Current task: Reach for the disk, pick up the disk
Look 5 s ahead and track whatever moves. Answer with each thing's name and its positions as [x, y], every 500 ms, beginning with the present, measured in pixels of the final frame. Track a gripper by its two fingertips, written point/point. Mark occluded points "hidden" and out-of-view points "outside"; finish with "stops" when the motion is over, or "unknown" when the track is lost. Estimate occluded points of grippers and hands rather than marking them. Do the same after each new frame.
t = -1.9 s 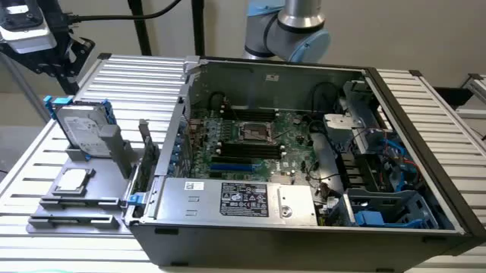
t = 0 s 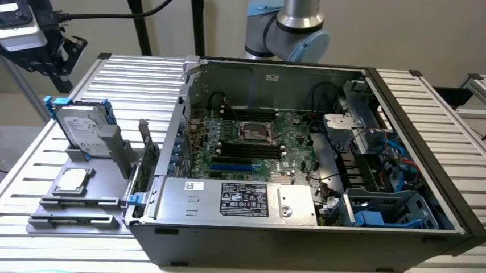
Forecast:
black two-finger gripper: [65, 92]/[68, 91] [59, 89]/[63, 88] [54, 87]/[58, 86] [49, 85]/[54, 84] stops

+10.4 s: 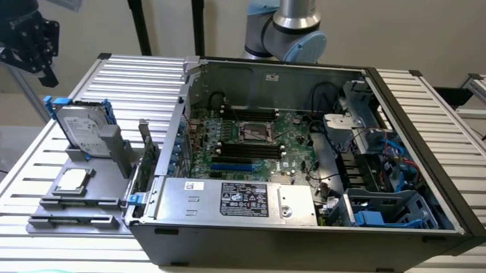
black two-finger gripper: [50, 86]/[55, 83] [51, 86]/[55, 83] [50, 88]/[56, 83] [49, 90]/[59, 82] [49, 93]/[63, 80] [50, 97]/[65, 81] [52, 100]/[67, 84] [54, 103]/[68, 87] [56, 107]/[69, 91] [57, 111]/[71, 95] [58, 115]/[72, 99]

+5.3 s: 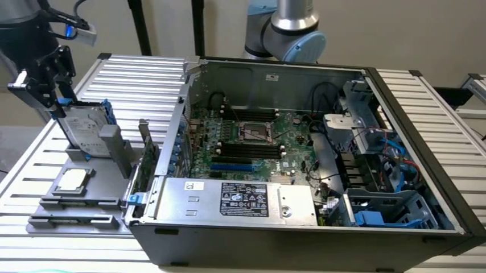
black two-finger gripper: [59, 118]/[73, 101] [61, 119]/[74, 102] [62, 121]/[75, 104] [63, 122]/[75, 106] [66, 121]/[73, 109] stops

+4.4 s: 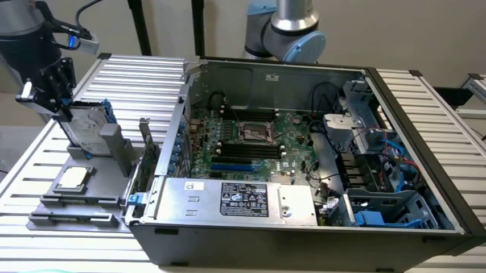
hard disk in blue caddy: [88, 128] [88, 128] [88, 128] [88, 128] [88, 128] [88, 128] [87, 124] [86, 120] [85, 112] [85, 103] [85, 94]
black two-finger gripper: [66, 121]/[72, 112] [66, 121]/[72, 112] [66, 121]/[72, 112] [66, 121]/[72, 112] [66, 121]/[72, 112] [65, 121]/[71, 112] [64, 117]/[70, 108] [62, 112]/[68, 103] [58, 103]/[65, 94] [56, 93]/[63, 84] [55, 83]/[62, 74]

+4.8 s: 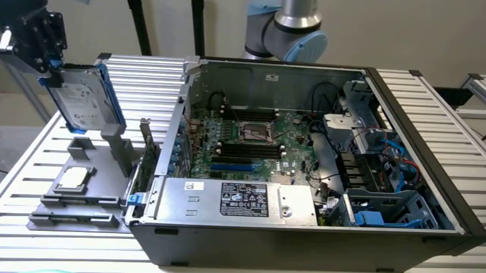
hard disk in blue caddy: [84, 98] [86, 89] [89, 79] [92, 70] [97, 59] [108, 53] [120, 49] [135, 49] [151, 50] [166, 52] [182, 54]
black two-finger gripper: [55, 87]/[62, 78] [56, 77]/[63, 68] [58, 66]/[65, 57] [62, 55]/[68, 47] [68, 43]/[74, 35] [79, 35]/[85, 27] [93, 32]/[98, 24] [109, 32]/[114, 24] [125, 34]/[129, 26] [142, 36]/[145, 28] [158, 38]/[161, 30]

